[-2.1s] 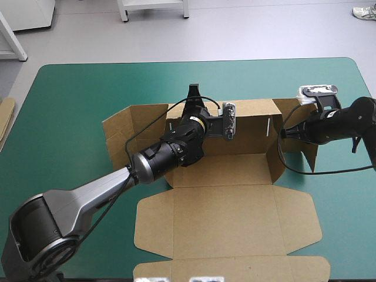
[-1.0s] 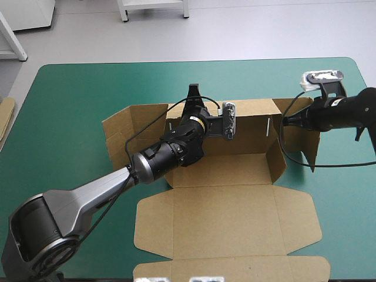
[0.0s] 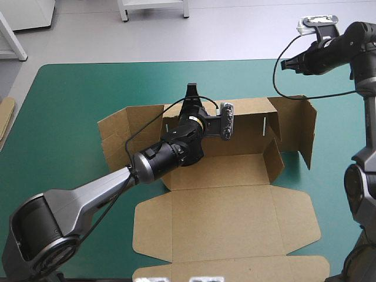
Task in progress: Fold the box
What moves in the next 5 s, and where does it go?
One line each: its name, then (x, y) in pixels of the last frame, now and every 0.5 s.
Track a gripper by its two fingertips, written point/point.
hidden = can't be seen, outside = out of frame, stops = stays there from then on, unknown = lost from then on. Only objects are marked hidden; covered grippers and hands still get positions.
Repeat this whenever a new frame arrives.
brown cardboard box: (218, 189) (218, 184) (218, 181) stops
right gripper: (294, 65)/(297, 71) (292, 73)/(294, 78) (291, 79)/(293, 85) (292, 86)/(294, 91) (293, 92)/(295, 98) (287, 108)/(288, 112) (282, 123)/(283, 128) (278, 139)/(278, 144) (271, 143)/(272, 147) (264, 138)/(265, 143) (259, 131)/(261, 137)

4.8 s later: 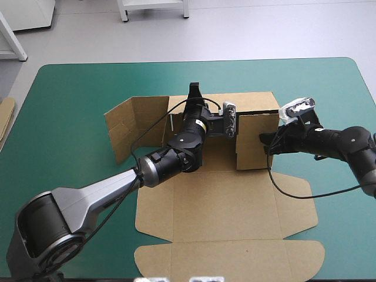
brown cardboard box: (216, 181) (217, 178) (218, 176) (218, 175) (218, 179) (222, 186) (222, 186) (221, 185) (227, 184) (232, 185) (233, 186)
left gripper: (197, 101)/(198, 112) (196, 100)/(197, 111) (195, 99)/(196, 110) (195, 98)/(196, 109) (202, 98)/(205, 120) (170, 86)/(195, 123) (111, 76)/(149, 109) (62, 91)/(79, 104) (69, 122)/(79, 132) (74, 139)/(83, 149) (75, 140)/(83, 150)
right gripper: (260, 136)/(262, 140) (258, 126)/(260, 132) (257, 117)/(259, 126) (262, 113)/(260, 126) (262, 114)/(259, 127) (260, 117)/(258, 129) (261, 119)/(258, 128) (263, 119)/(259, 126) (271, 110)/(269, 116) (274, 105)/(275, 110) (263, 106)/(267, 109)

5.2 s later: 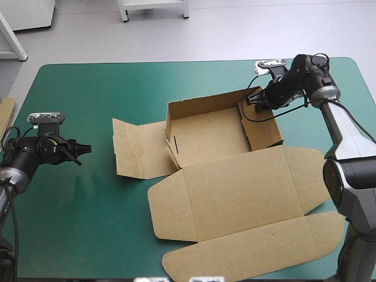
brown cardboard box: (233, 186) (232, 184) (231, 183) (228, 168) (225, 149) (221, 130) (212, 132) (222, 140) (230, 138) (231, 138) (228, 142)
left gripper: (75, 141)/(83, 150) (75, 142)/(83, 151) (75, 142)/(83, 151) (76, 140)/(84, 149) (78, 139)/(85, 148) (80, 138)/(86, 146) (93, 135)/(96, 141) (116, 120)/(118, 125) (137, 106)/(138, 110) (153, 95)/(154, 99) (160, 90)/(160, 95)
right gripper: (256, 106)/(261, 108) (263, 98)/(273, 100) (258, 105)/(270, 106) (261, 94)/(271, 96) (266, 80)/(273, 82) (271, 65)/(276, 68) (275, 59)/(279, 62) (275, 70)/(280, 72) (273, 72)/(277, 74) (269, 76)/(274, 78) (265, 80)/(270, 82)

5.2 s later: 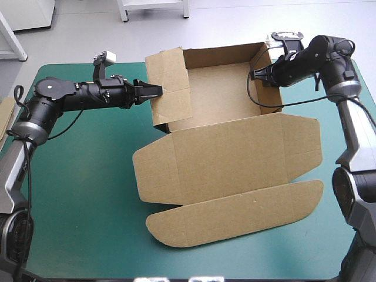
brown cardboard box: (227, 144) (221, 148) (215, 152) (211, 158) (207, 166) (204, 170) stops
left gripper: (162, 89)/(162, 93) (162, 92)/(159, 95) (163, 96)/(156, 98) (163, 103)/(155, 104) (163, 111)/(156, 111) (164, 116)/(155, 116) (165, 116)/(152, 116) (162, 95)/(149, 102) (136, 100)/(126, 118) (107, 125)/(108, 143) (80, 153)/(95, 166)
right gripper: (264, 82)/(269, 83) (258, 87)/(263, 87) (252, 91)/(258, 91) (249, 99)/(254, 99) (246, 108)/(251, 108) (241, 113)/(250, 112) (235, 112)/(253, 110) (242, 94)/(261, 90) (258, 88)/(270, 102) (257, 95)/(267, 110) (247, 105)/(260, 111)

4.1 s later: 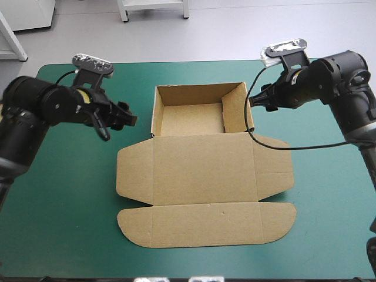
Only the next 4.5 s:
brown cardboard box: (204, 169) (204, 169) (204, 169) (214, 168) (250, 167) (287, 166) (315, 166) stops
left gripper: (126, 106)/(117, 127) (99, 133)/(104, 150) (72, 161)/(91, 172) (52, 181)/(82, 189) (51, 181)/(81, 189) (51, 181)/(81, 189) (50, 181)/(80, 188) (40, 178)/(71, 184) (22, 179)/(56, 183) (21, 196)/(54, 199)
right gripper: (264, 89)/(273, 109) (254, 98)/(265, 110) (244, 108)/(258, 111) (246, 114)/(260, 111) (282, 111)/(292, 110) (327, 114)/(333, 114) (368, 125)/(375, 124) (360, 115)/(375, 113) (340, 109)/(354, 111) (306, 153)/(296, 162)

